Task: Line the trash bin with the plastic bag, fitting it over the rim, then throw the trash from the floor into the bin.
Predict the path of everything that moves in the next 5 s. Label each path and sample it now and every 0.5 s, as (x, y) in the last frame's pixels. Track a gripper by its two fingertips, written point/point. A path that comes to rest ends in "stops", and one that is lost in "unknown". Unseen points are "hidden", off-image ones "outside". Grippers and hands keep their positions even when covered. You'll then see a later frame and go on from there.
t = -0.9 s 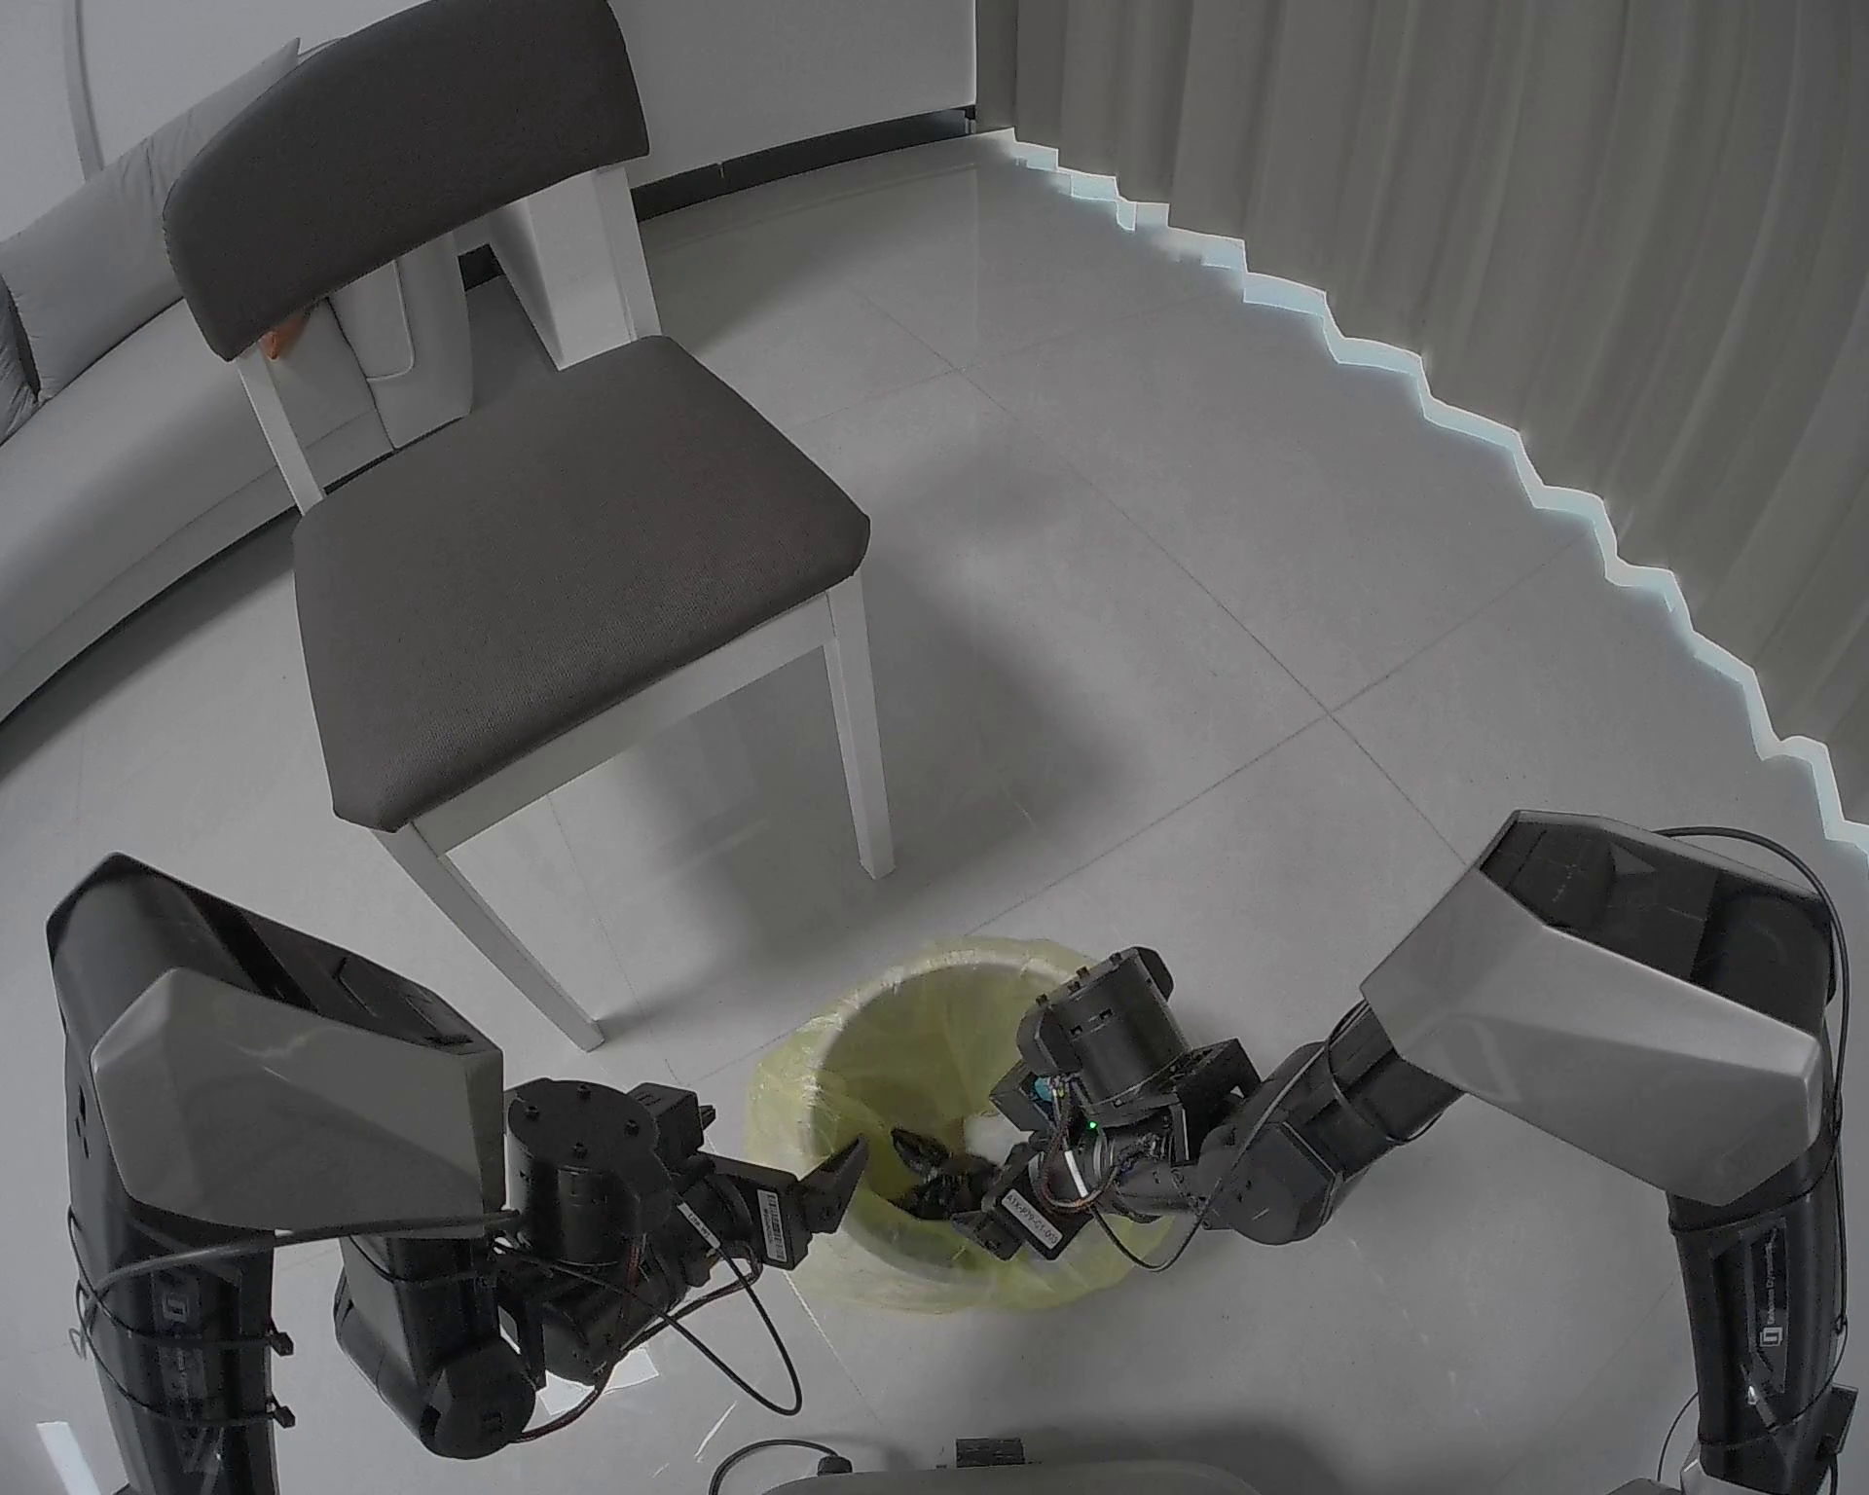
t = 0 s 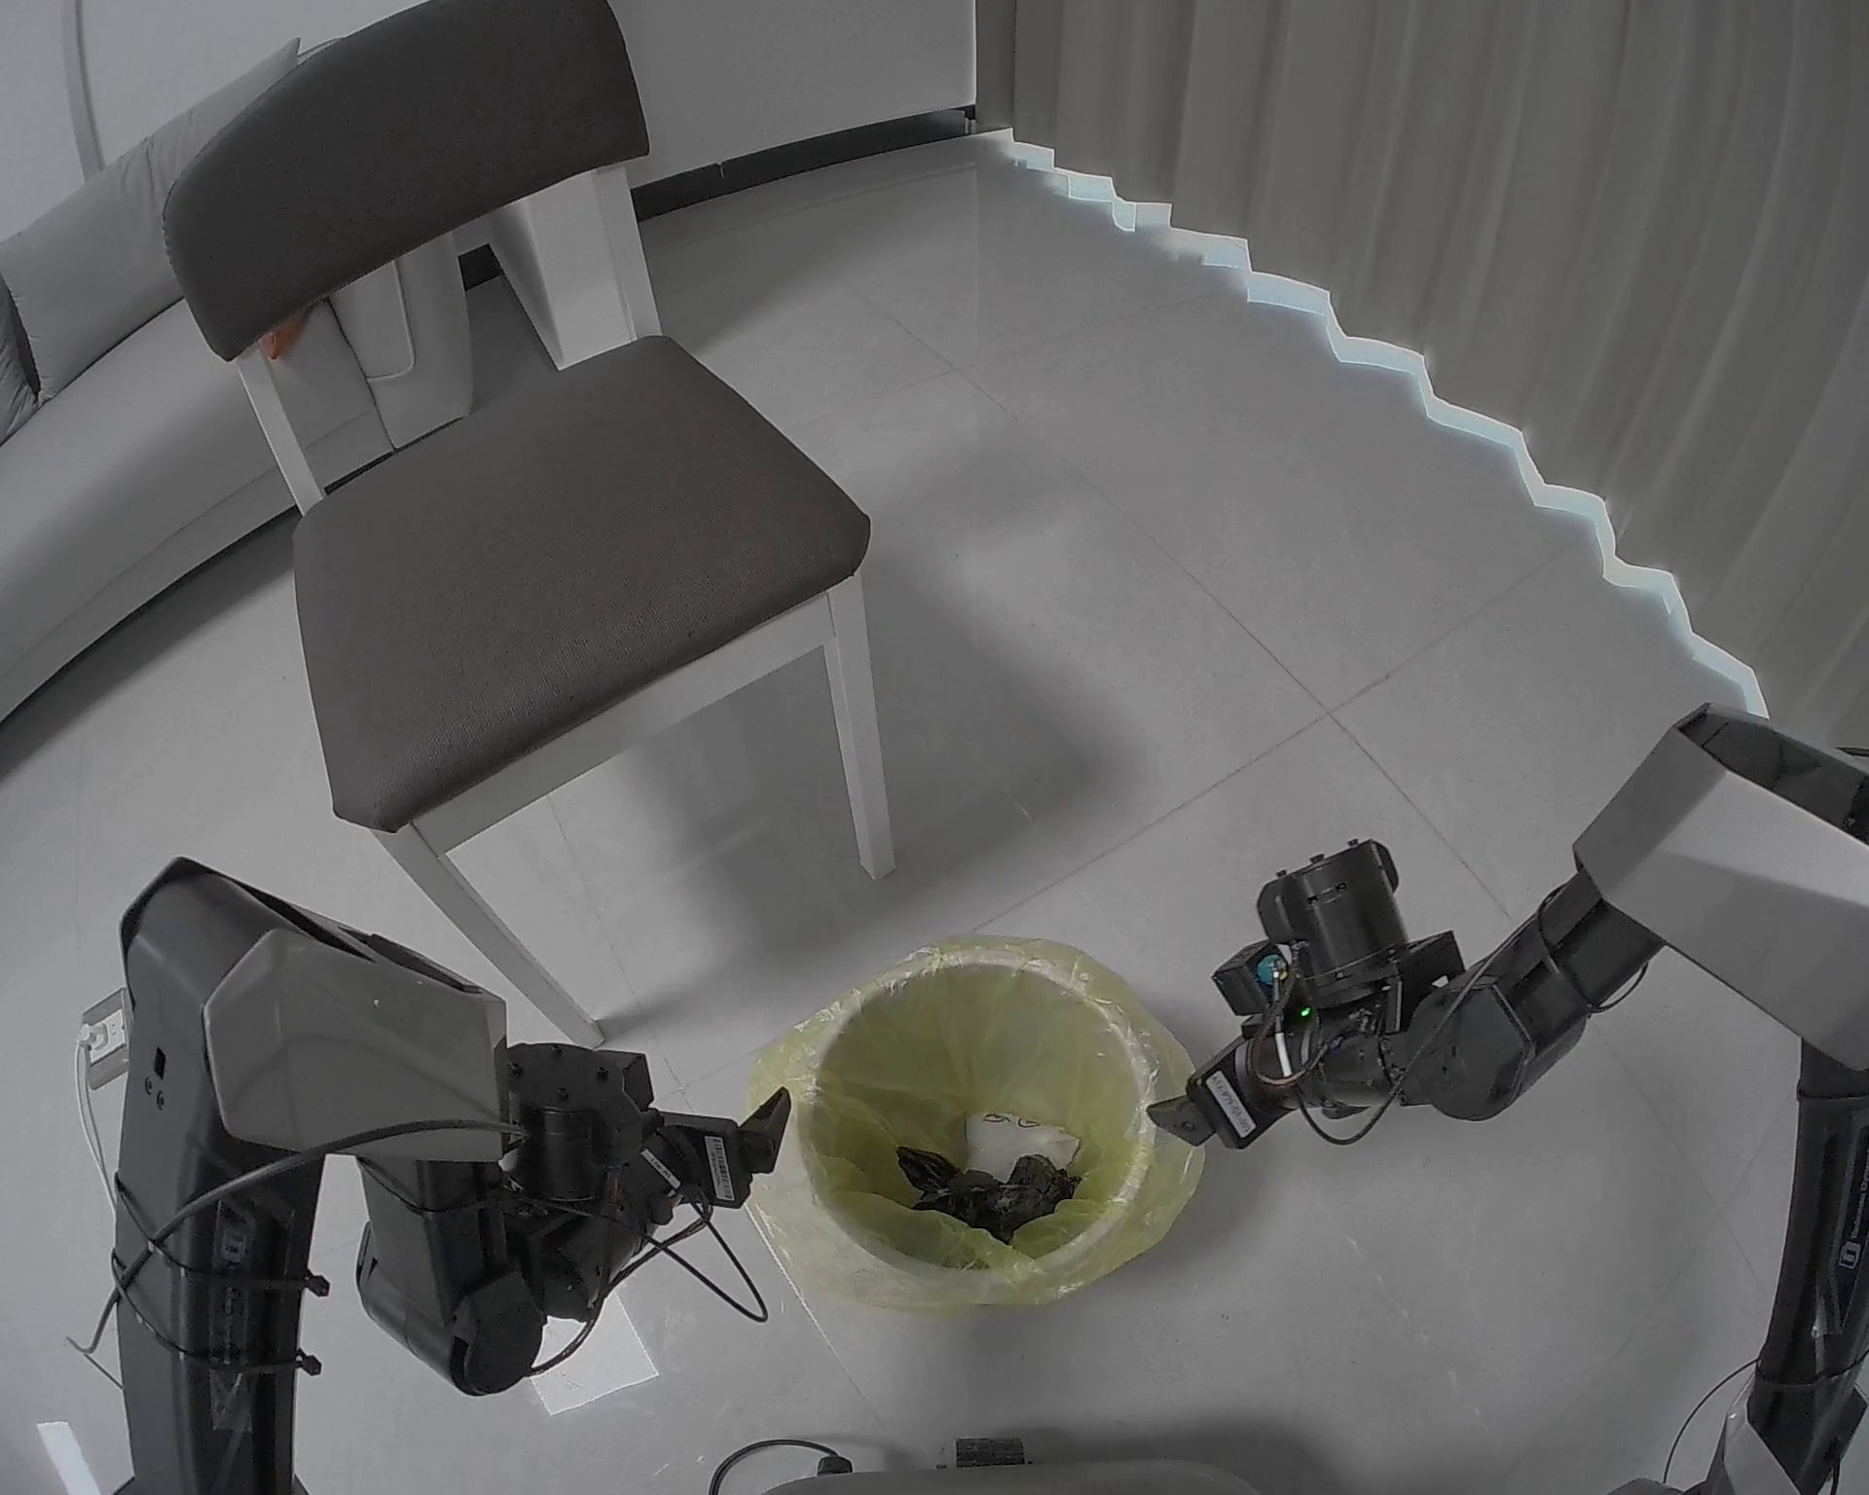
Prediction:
robot's left gripper: (652, 1088)/(785, 1104) (642, 1092)/(766, 1112) (673, 1106)/(793, 1136) (659, 1088)/(781, 1118) (651, 1088)/(776, 1119) (670, 1065)/(789, 1101) (666, 1051)/(785, 1086) (545, 957)/(682, 979) (275, 858)/(408, 867) (80, 1025)/(183, 1068) (71, 1238)/(183, 1276)
robot's right gripper: (1155, 1106)/(1262, 1023) (1206, 1101)/(1313, 1023) (1220, 1100)/(1324, 1024) (1185, 1077)/(1285, 1005) (1152, 1103)/(1245, 1031) (1215, 1055)/(1315, 978) (1289, 1024)/(1397, 935) (1388, 918)/(1513, 839) (1717, 915)/(1820, 851) (1858, 1088)/outside (1807, 1201)/outside

